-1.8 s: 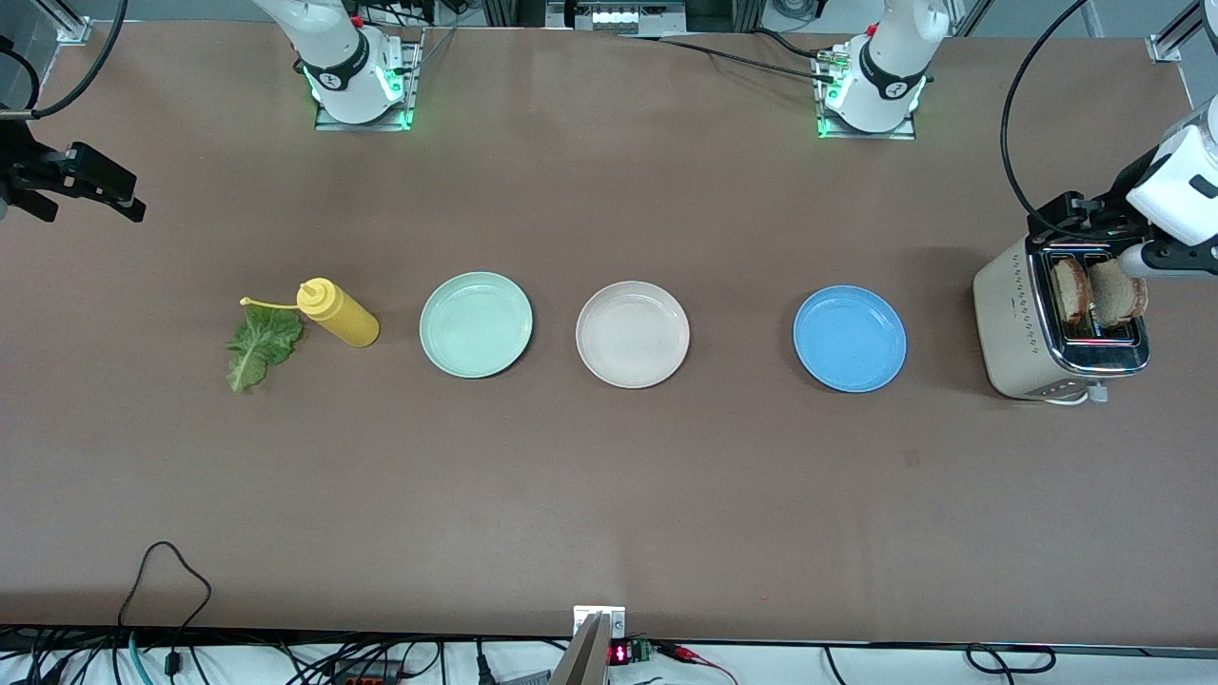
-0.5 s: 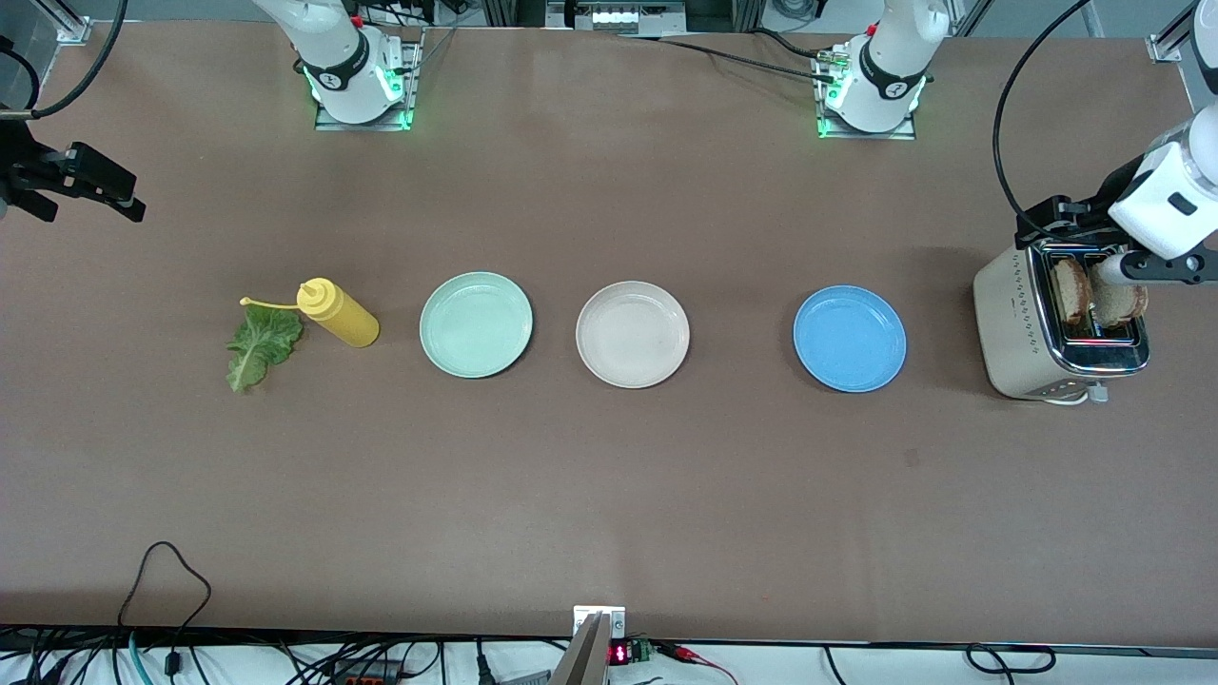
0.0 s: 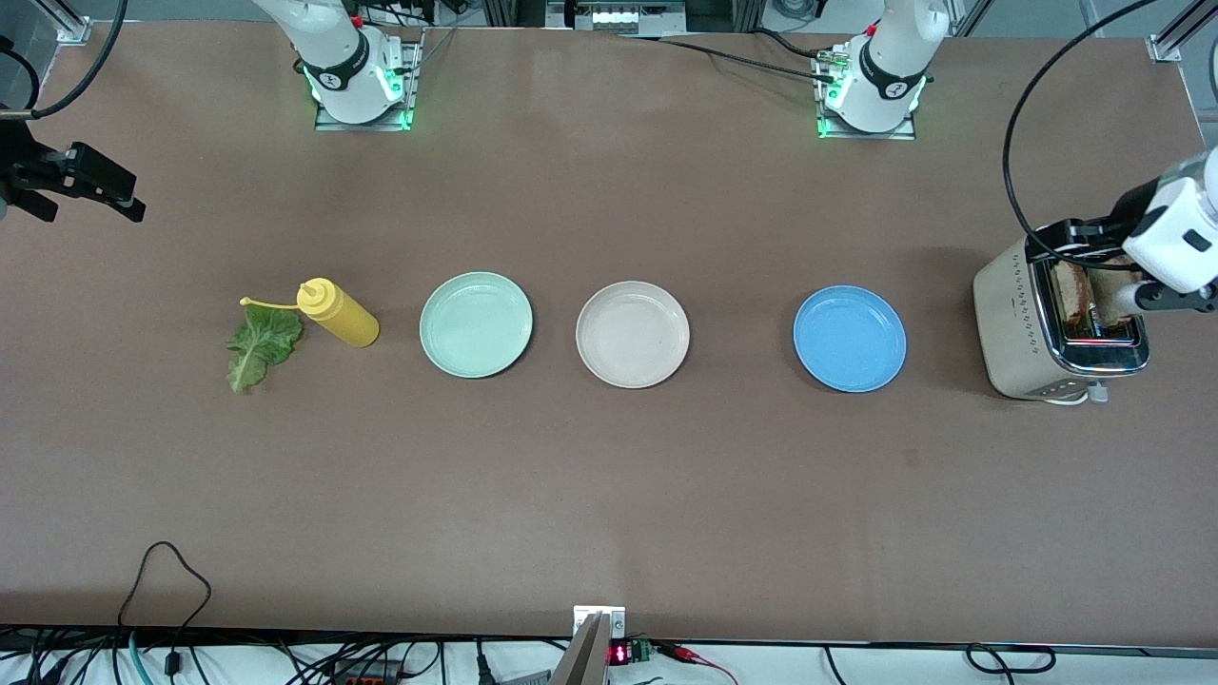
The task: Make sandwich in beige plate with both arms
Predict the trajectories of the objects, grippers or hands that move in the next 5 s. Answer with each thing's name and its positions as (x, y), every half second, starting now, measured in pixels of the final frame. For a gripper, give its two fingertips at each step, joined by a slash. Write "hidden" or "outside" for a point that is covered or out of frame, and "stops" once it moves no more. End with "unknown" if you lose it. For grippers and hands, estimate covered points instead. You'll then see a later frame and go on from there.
bread slice: (1070, 291) (1070, 291) (1070, 291) (1070, 291) (1070, 291) (1072, 291) (1080, 279) (1035, 256) (884, 275) (727, 315) (687, 318)
robot's left gripper: (1029, 254)/(1102, 250) (1101, 268)/(1174, 264) (1118, 293)/(1187, 294) (1069, 291)/(1133, 294) (1055, 293)/(1096, 296) (1067, 289)/(1073, 289) (1106, 268)/(1112, 268) (1073, 228)/(1079, 230) (880, 280)/(885, 281) (739, 312)/(742, 313) (686, 320)/(689, 321)

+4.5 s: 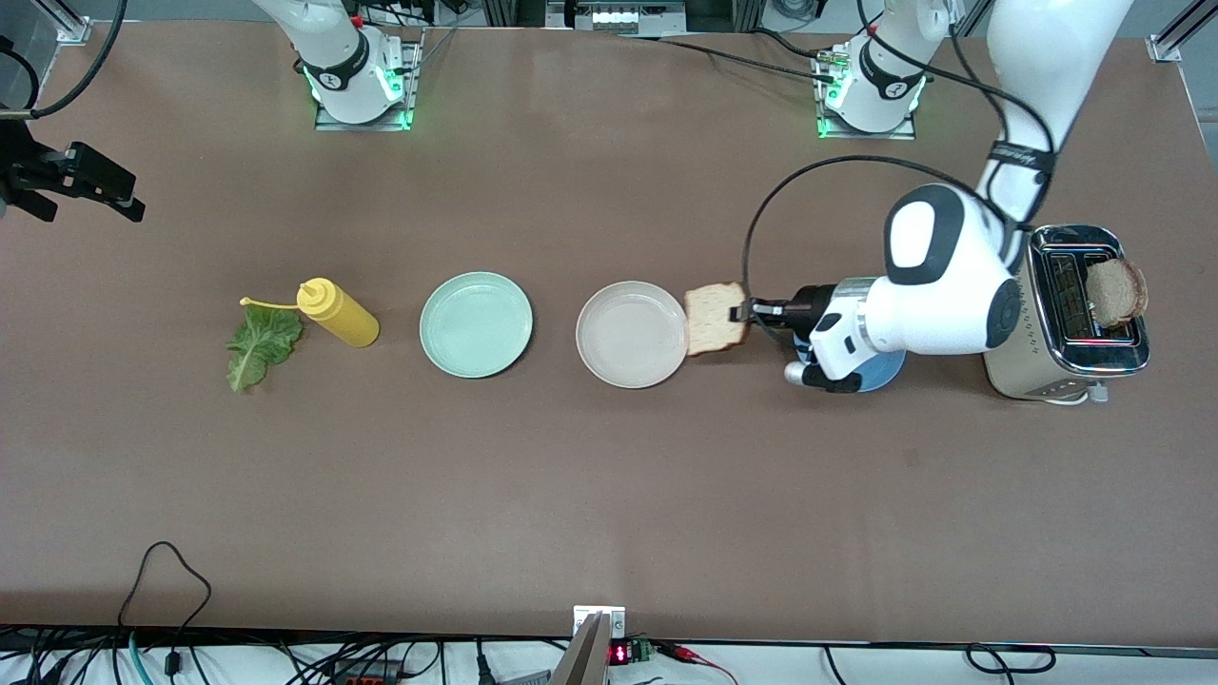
bread slice: (716, 318) (685, 318) (655, 318) (626, 318) (626, 318) (628, 321) (632, 327) stops
robot's left gripper: (731, 314)/(735, 315) (683, 321)/(686, 322) (656, 315)/(659, 316) (644, 314)/(646, 315) (644, 314)/(646, 315) (646, 318)/(648, 319) (646, 319)/(656, 324) (664, 320)/(686, 337) (731, 316)/(758, 347) (778, 313)/(811, 349) (868, 291)/(914, 323)
robot's right gripper: (56, 214)/(137, 215) (56, 214)/(137, 215) (75, 221)/(154, 208) (104, 252)/(162, 211) (129, 304)/(150, 244) (209, 338)/(212, 281) (264, 352)/(270, 299) (293, 350)/(299, 298) (330, 340)/(337, 290) (352, 338)/(357, 296) (354, 333)/(358, 309)

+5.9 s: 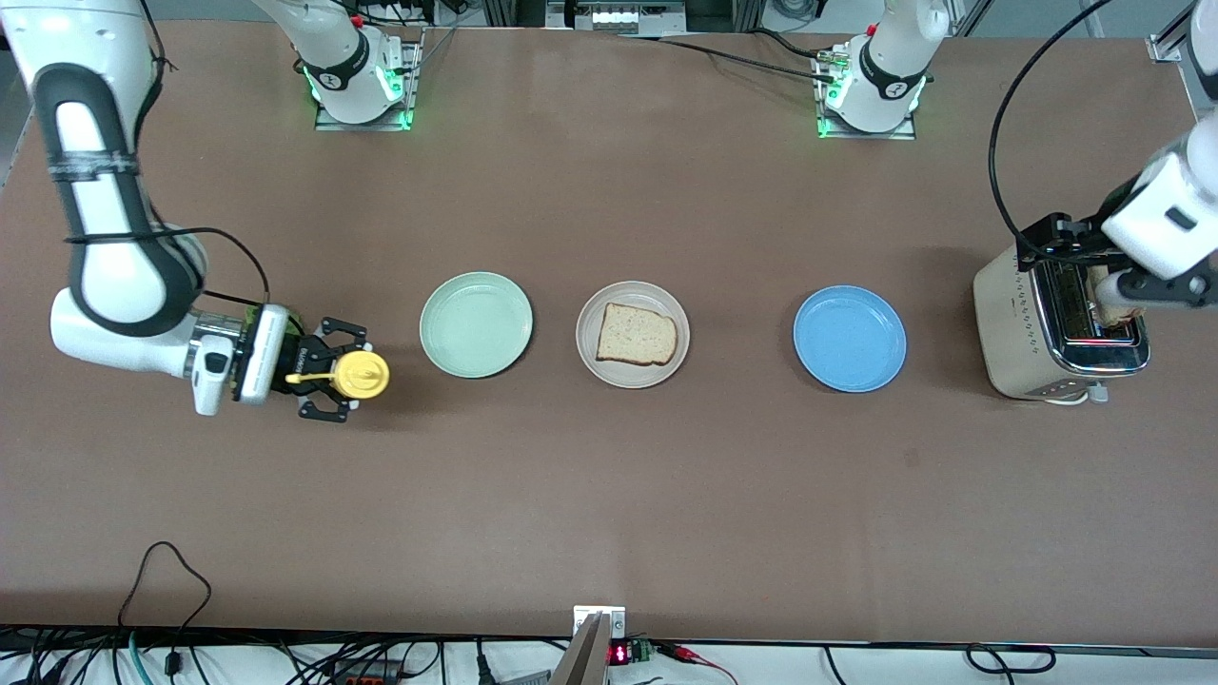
yellow mustard bottle: (360, 375) (424, 373) (486, 357) (540, 338) (568, 329) (579, 326) (574, 333) (566, 349) (519, 368) (467, 376) (377, 380)
robot's left gripper: (1022, 263)/(1103, 267) (1023, 237)/(1101, 240) (1003, 232)/(1081, 239) stops
robot's right gripper: (382, 394)/(388, 366) (438, 403)/(445, 374) (495, 384)/(500, 357) (549, 365)/(550, 342) (562, 360)/(558, 339) (579, 354)/(572, 336) (574, 361)/(567, 344) (565, 377)/(564, 358) (526, 396)/(533, 371) (466, 401)/(474, 373) (393, 403)/(397, 373)

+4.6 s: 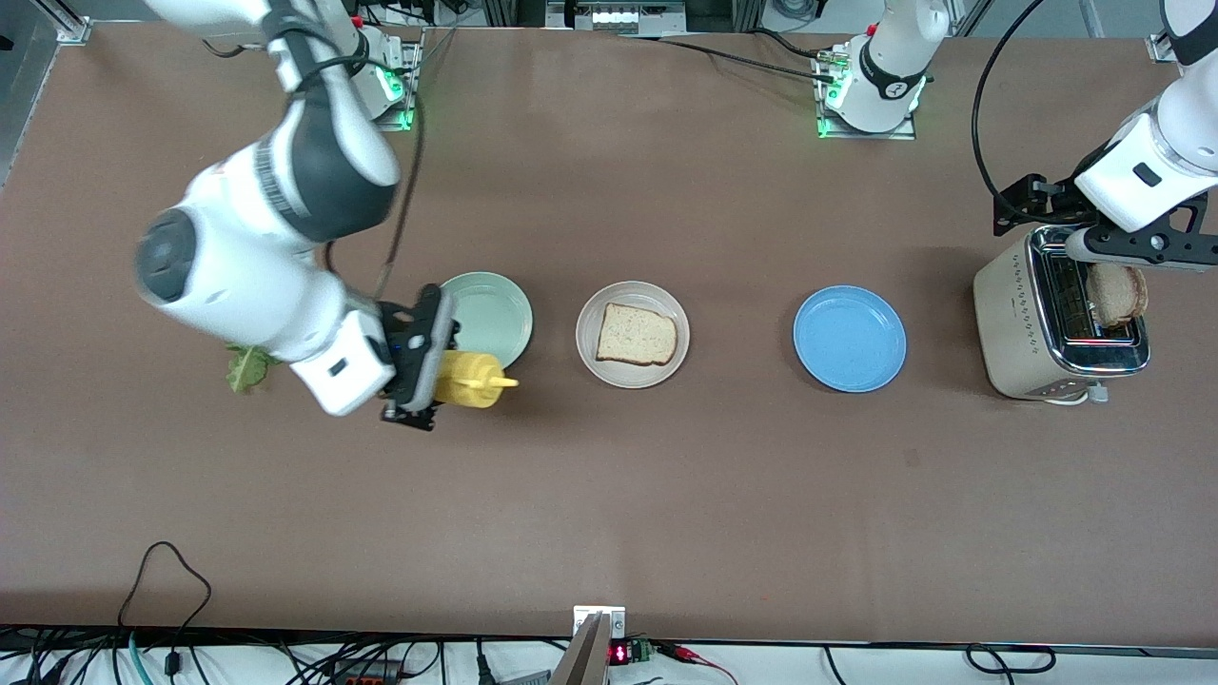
yellow mustard bottle: (457, 377) (357, 380) (316, 362) (326, 333) (335, 326) (343, 319) stops
robot's right gripper: (454, 401)/(462, 372) (376, 400)/(380, 370) (349, 382)/(350, 355) (356, 343)/(358, 320) (363, 330)/(365, 309) (363, 333)/(366, 305) (346, 345)/(353, 295) (290, 337)/(297, 287) (206, 342)/(213, 286) (191, 342)/(196, 282) (140, 341)/(162, 279)

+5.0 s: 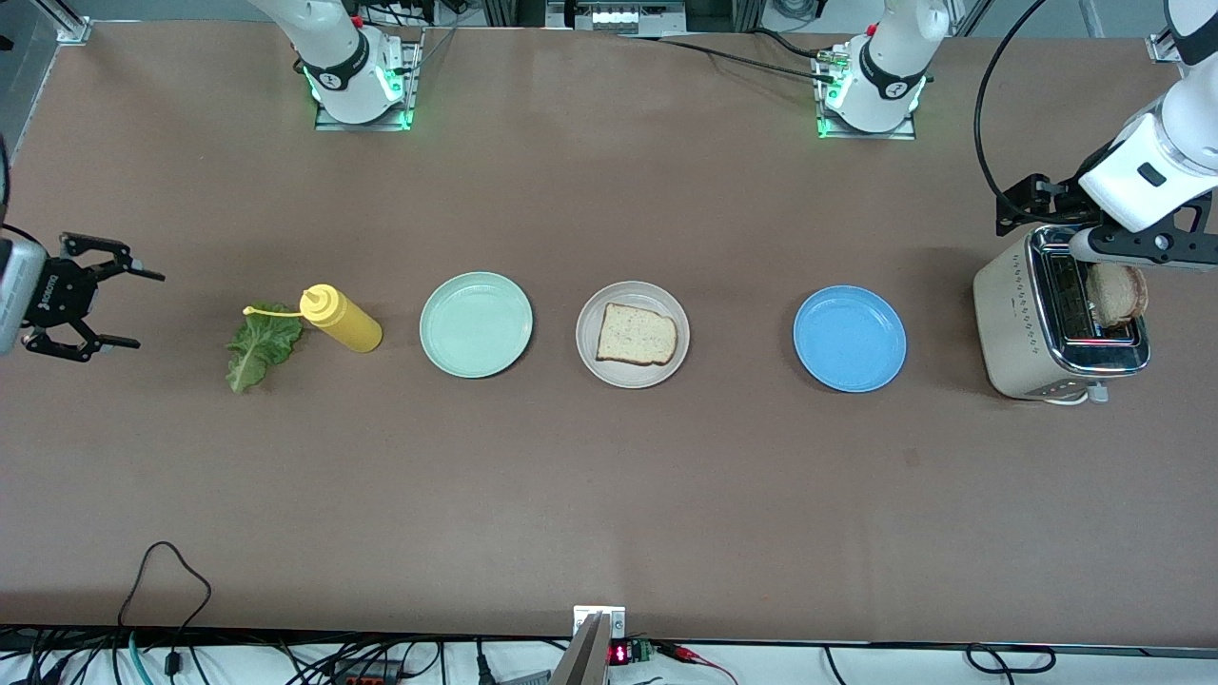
green lettuce leaf: (263, 342) (263, 342) (263, 342) (263, 342) (263, 342) (245, 352) (250, 357) (285, 354) (369, 347) (486, 339) (584, 334)
robot's right gripper: (138, 342)/(162, 281) (147, 356)/(195, 322) (171, 345)/(220, 335) (203, 369)/(252, 366) (223, 371)/(256, 369) (233, 381)/(237, 380) (184, 400)/(188, 398) (244, 395)/(249, 392) (403, 376)/(406, 372) (501, 358)/(503, 354) (588, 354)/(589, 351)

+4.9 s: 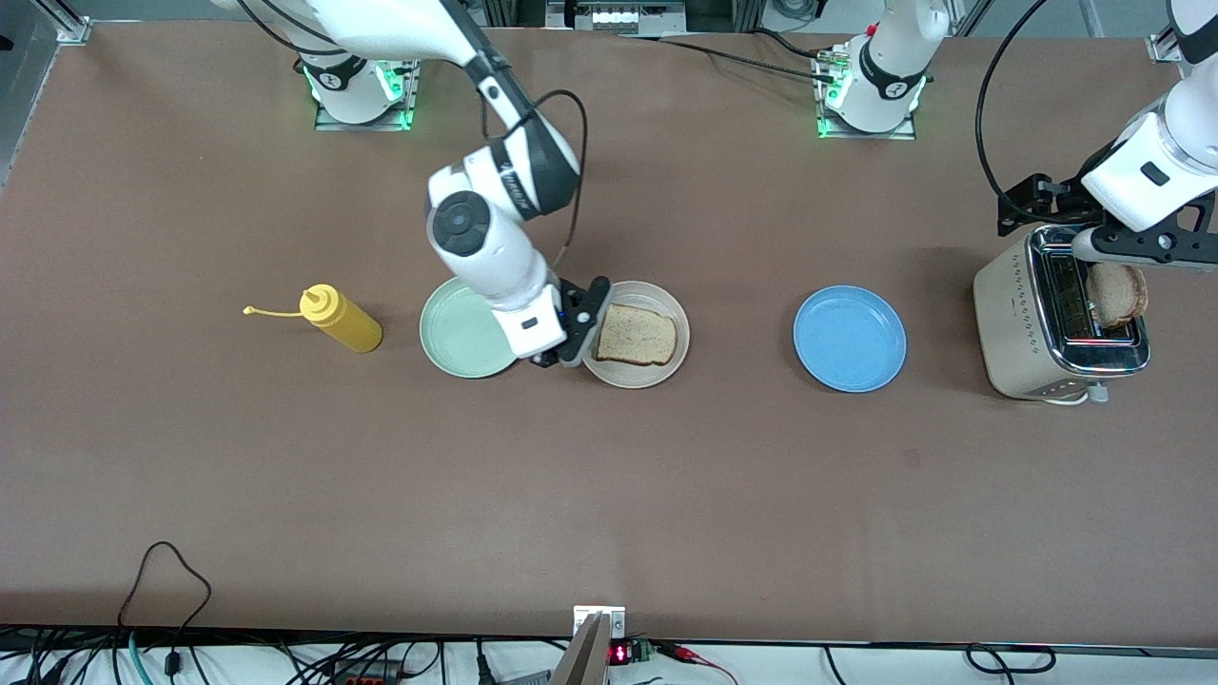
green lettuce leaf: (577, 333) (610, 337) (638, 341) stops
robot's left gripper: (1003, 229)/(1078, 236) (1003, 229)/(1079, 236) (1003, 229)/(1079, 236) (1003, 229)/(1079, 236) (1003, 229)/(1079, 236) (1002, 228)/(1077, 235) (1016, 233)/(1092, 237) (1112, 256)/(1184, 255) (1147, 287)/(1214, 290) (1130, 290)/(1180, 291) (1116, 292)/(1142, 293)
robot's right gripper: (573, 351)/(575, 348) (626, 363)/(628, 360) (646, 356)/(648, 353) (641, 373)/(659, 348) (599, 394)/(639, 352) (463, 396)/(512, 352) (287, 385)/(350, 358) (165, 315)/(237, 304) (123, 248)/(200, 247) (120, 203)/(199, 203) (110, 218)/(190, 220)

